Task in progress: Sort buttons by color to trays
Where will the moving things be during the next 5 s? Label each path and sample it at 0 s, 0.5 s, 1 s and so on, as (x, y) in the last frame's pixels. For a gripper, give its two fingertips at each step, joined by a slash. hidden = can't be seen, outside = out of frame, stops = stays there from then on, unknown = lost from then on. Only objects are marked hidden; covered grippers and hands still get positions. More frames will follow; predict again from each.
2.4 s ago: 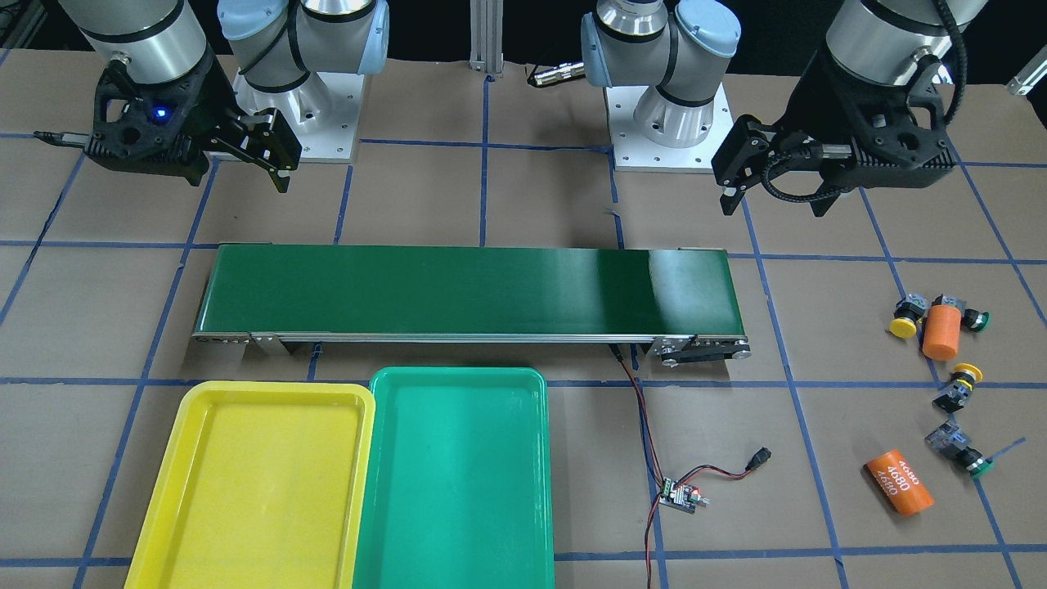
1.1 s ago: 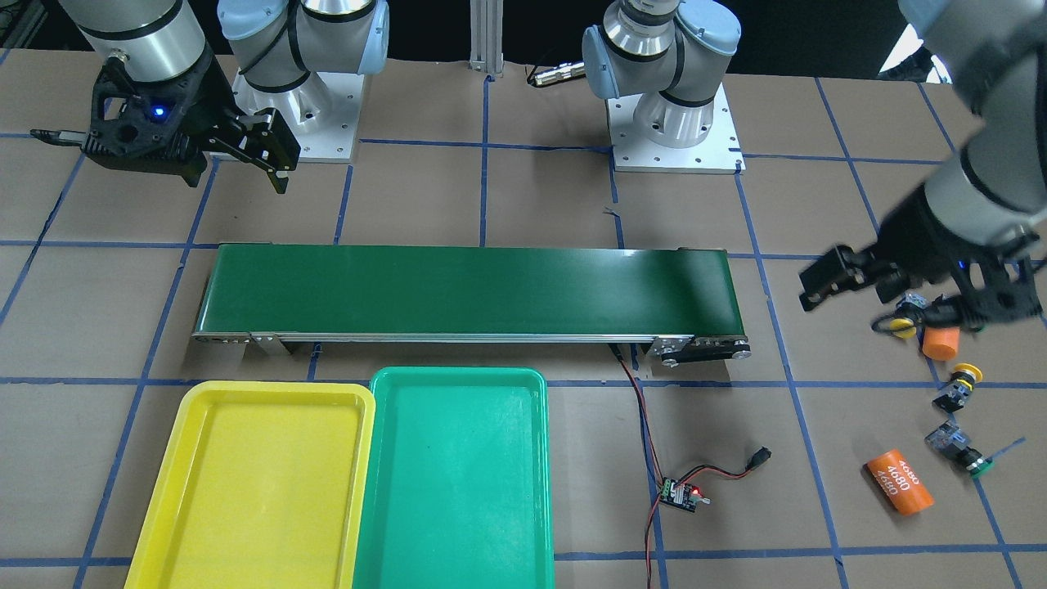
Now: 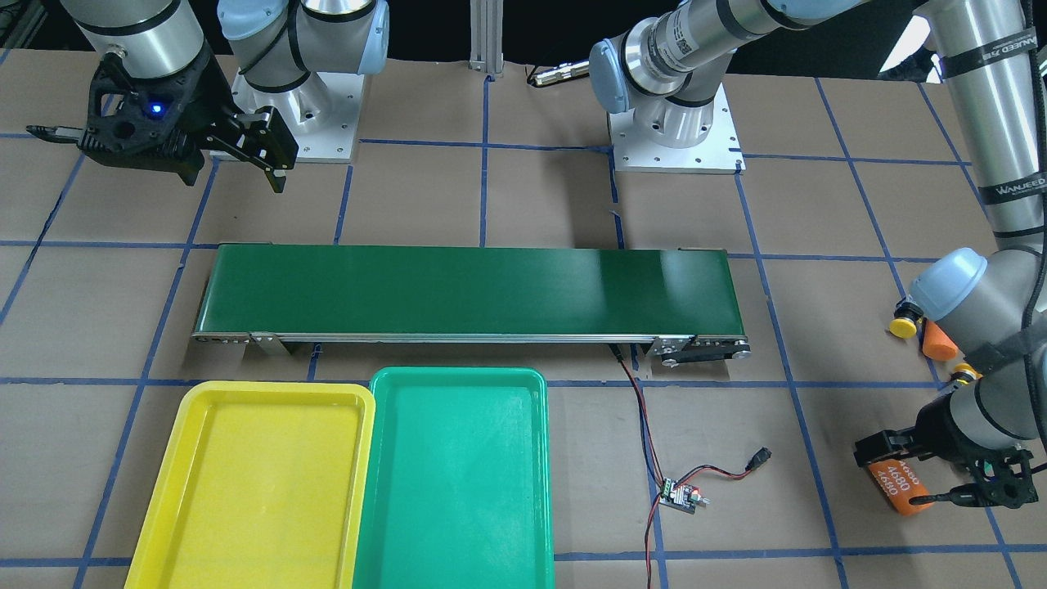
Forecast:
orange cylinder with white 4680 print: (898, 481) (903, 482) (907, 481) (892, 447) (817, 382) (708, 299) (668, 280) (662, 283) (655, 285) (645, 285) (635, 285)
robot's left gripper: (912, 453)/(857, 459) (922, 461)/(868, 466) (910, 469)/(862, 475) (895, 450)/(868, 456) (821, 365)/(799, 382) (702, 284)/(687, 307) (660, 265)/(649, 292) (679, 262)/(665, 297) (740, 267)/(717, 315) (870, 294)/(832, 324) (980, 368)/(932, 385)

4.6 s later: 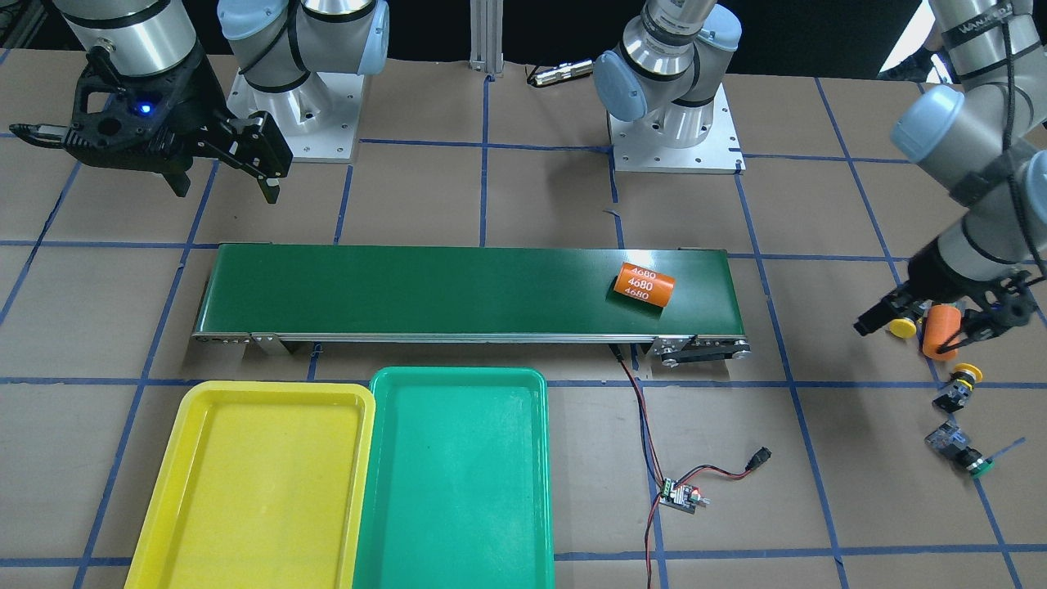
orange cylinder with white 4680 print: (643, 285) (632, 285) (621, 285) (610, 285) (600, 285) (589, 285) (578, 285) (568, 285) (558, 285) (548, 285) (536, 285)
green push button: (959, 450) (959, 450) (959, 450) (956, 443) (929, 419) (863, 368) (765, 318) (681, 285) (666, 290) (653, 293) (642, 293)
robot's left gripper: (897, 305)/(857, 331) (993, 392)/(945, 407) (982, 437)/(937, 449) (969, 445)/(932, 454) (945, 424)/(929, 428) (880, 370)/(863, 377) (749, 300)/(730, 305) (683, 282)/(663, 284) (706, 290)/(664, 294) (853, 304)/(799, 310) (997, 358)/(935, 346)

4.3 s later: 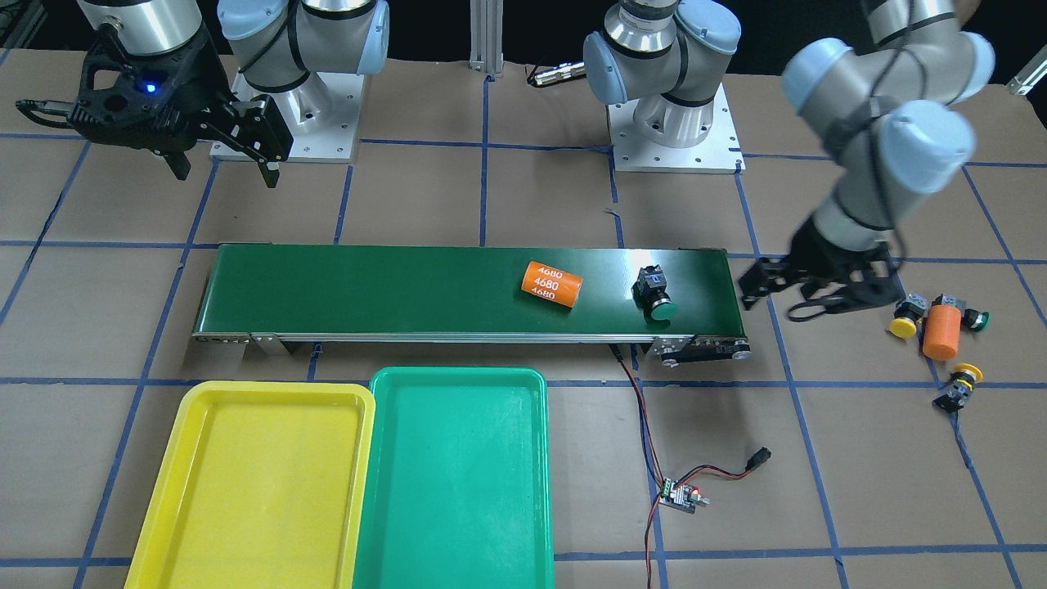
orange cylinder with white 4680 print: (551, 285) (540, 285) (529, 285) (518, 285) (508, 285) (496, 285) (484, 285) (474, 283) (463, 283) (451, 283) (440, 283)
green push button: (656, 293) (645, 293) (635, 293) (624, 293) (612, 293) (602, 293) (591, 293) (580, 293) (569, 293) (558, 293) (547, 293)
yellow push button: (957, 388) (957, 388) (957, 388) (957, 388) (950, 385) (872, 354) (794, 322) (707, 307) (677, 304) (667, 304) (655, 304)
robot's left gripper: (794, 296)/(740, 304) (965, 335)/(904, 330) (1010, 396)/(949, 376) (974, 410)/(919, 384) (964, 396)/(940, 386) (954, 370)/(933, 364) (810, 326)/(790, 325) (701, 307)/(680, 306) (693, 304)/(660, 304) (754, 301)/(698, 306) (884, 300)/(829, 299)
robot's right gripper: (271, 183)/(189, 175) (271, 183)/(190, 176) (272, 183)/(191, 175) (273, 185)/(192, 176) (272, 185)/(190, 177) (268, 188)/(185, 180) (275, 208)/(195, 201) (275, 214)/(195, 206) stops

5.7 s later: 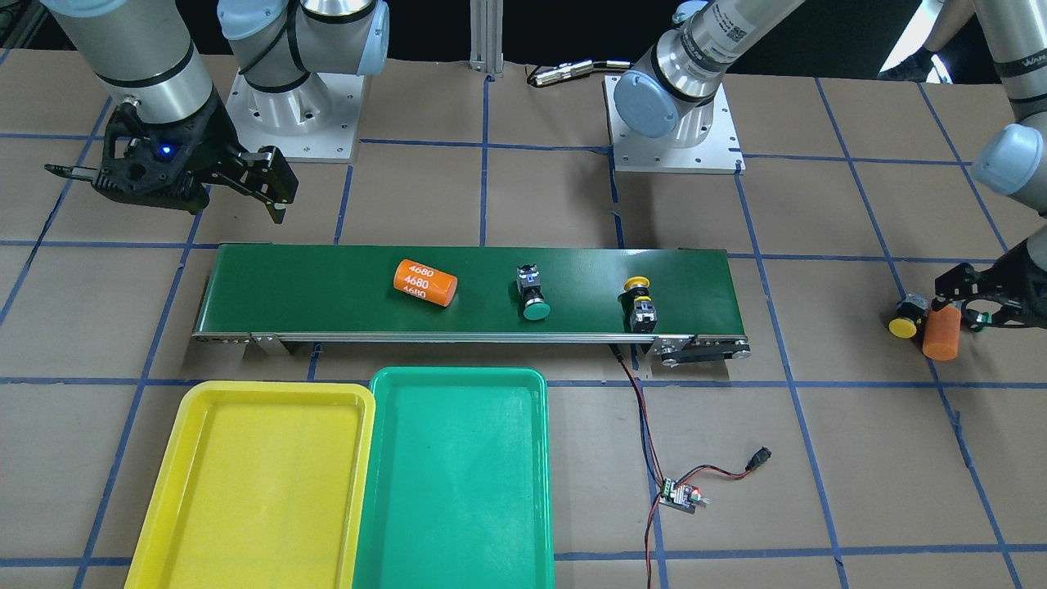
orange cylinder with white 4680 print: (424, 283) (413, 283) (403, 282) (392, 282) (380, 281) (367, 281) (355, 281) (343, 281) (332, 281) (320, 281) (307, 281)
green push button: (532, 293) (521, 293) (511, 293) (500, 293) (488, 292) (476, 292) (465, 291) (453, 291) (441, 291) (430, 291) (414, 313)
yellow push button: (638, 304) (628, 304) (617, 304) (606, 304) (595, 304) (584, 303) (573, 303) (561, 303) (549, 303) (538, 303) (526, 303)
plain orange cylinder: (941, 330) (955, 338) (928, 330) (895, 319) (834, 306) (756, 292) (679, 277) (657, 277) (645, 279) (633, 281) (621, 281)
robot's left gripper: (987, 323)/(933, 308) (974, 340)/(928, 326) (971, 339)/(942, 330) (925, 320)/(894, 311) (803, 295)/(772, 288) (709, 277)/(683, 259) (685, 288)/(670, 263) (687, 298)/(663, 255) (754, 298)/(716, 254) (866, 287)/(816, 255) (937, 299)/(884, 278)
robot's right gripper: (278, 218)/(201, 209) (277, 225)/(201, 216) (279, 224)/(203, 216) (294, 227)/(220, 220) (314, 233)/(243, 228) (348, 238)/(277, 234) (402, 257)/(335, 252) (452, 273)/(390, 266) (458, 279)/(399, 272) (453, 282)/(398, 275) (436, 286)/(413, 283)

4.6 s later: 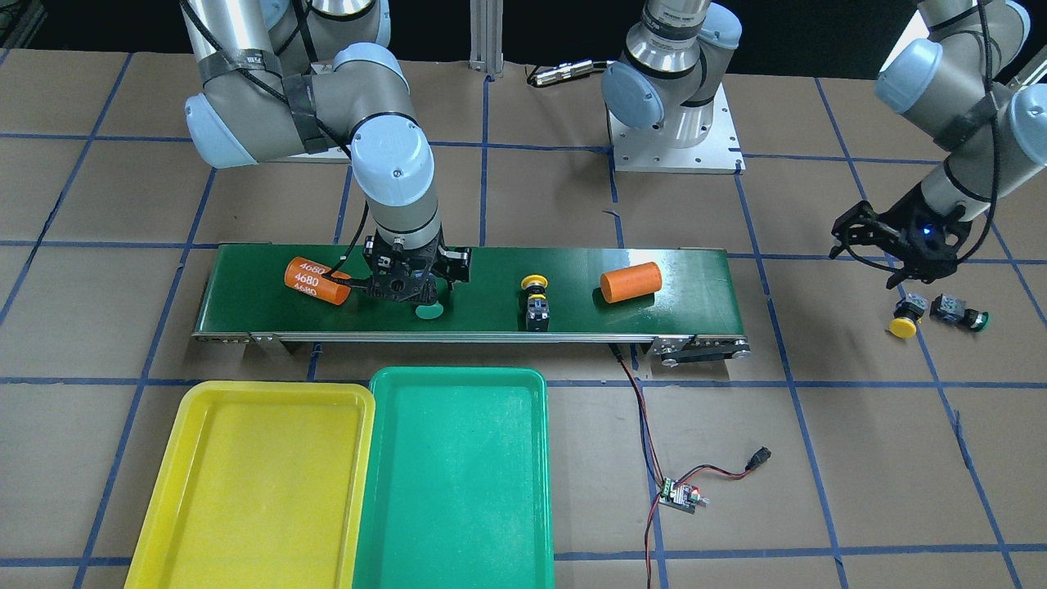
orange cylinder with white 4680 print: (317, 281) (304, 281) (291, 280) (280, 280) (269, 280) (256, 280) (244, 280) (226, 280) (205, 280) (183, 280) (170, 277)
green push button: (427, 291) (410, 320) (393, 348) (381, 397) (375, 462) (383, 468) (391, 474) stops
yellow push button: (535, 303) (523, 303) (512, 303) (499, 303) (486, 303) (474, 303) (462, 303) (449, 303) (437, 303) (425, 303) (414, 302)
plain orange cylinder: (630, 281) (619, 281) (608, 281) (596, 281) (583, 281) (571, 281) (560, 281) (548, 281) (536, 281) (524, 281) (512, 281)
yellow push button: (906, 316) (906, 316) (906, 316) (905, 310) (893, 297) (798, 289) (703, 281) (656, 279) (644, 281) (632, 284) (621, 285)
robot's left gripper: (884, 285)/(833, 258) (944, 303)/(892, 284) (935, 322)/(886, 300) (911, 322)/(877, 306) (903, 304)/(881, 296) (807, 288)/(783, 284) (687, 271)/(664, 272) (676, 279)/(641, 283) (751, 267)/(695, 273) (901, 258)/(851, 269) (966, 270)/(933, 289)
robot's right gripper: (451, 284)/(399, 277) (435, 286)/(414, 284) (425, 309)/(402, 306) (381, 417)/(356, 413) (397, 455)/(373, 453) (418, 459)/(395, 457) (419, 460)/(380, 457) (397, 428)/(328, 419) (380, 322)/(308, 312) (396, 288)/(330, 280) (419, 303)/(359, 297)

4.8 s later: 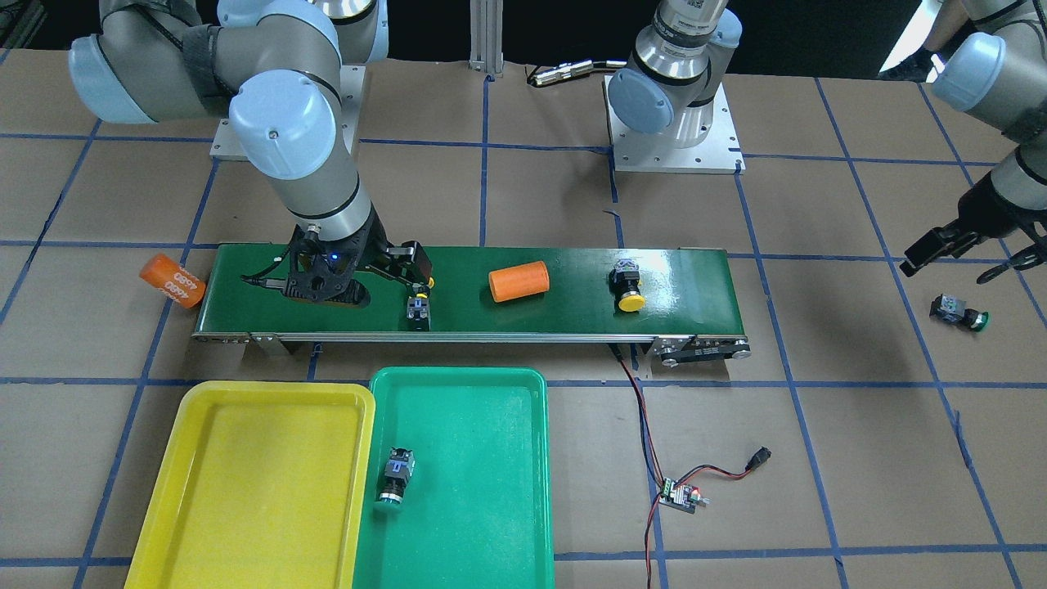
yellow push button: (419, 303) (409, 302) (399, 301) (370, 329) (320, 388) (270, 446) (240, 481) stops
plain orange cylinder: (519, 281) (506, 281) (494, 281) (482, 281) (471, 281) (460, 281) (448, 281) (435, 282) (425, 283) (413, 283) (402, 284)
yellow push button: (627, 285) (615, 285) (604, 285) (593, 285) (581, 285) (570, 285) (559, 285) (548, 285) (536, 285) (525, 285) (514, 285)
green push button: (960, 313) (960, 313) (960, 313) (948, 308) (924, 298) (899, 287) (823, 280) (704, 280) (660, 292) (635, 296) (623, 295)
robot's left gripper: (947, 258)/(904, 274) (976, 285)/(951, 307) (963, 288)/(945, 315) (954, 298)/(941, 318) (954, 300)/(945, 313) (930, 276)/(917, 288) (820, 269)/(799, 276) (698, 269)/(673, 271) (665, 276)/(641, 277) (664, 276)/(621, 273) (709, 246)/(641, 241)
robot's right gripper: (412, 292)/(349, 285) (421, 312)/(362, 306) (413, 319)/(370, 314) (390, 323)/(369, 320) (291, 396)/(266, 392) (231, 477)/(205, 474) (253, 469)/(196, 462) (247, 355)/(171, 346) (274, 213)/(193, 207) (289, 196)/(211, 189) (301, 198)/(227, 191)

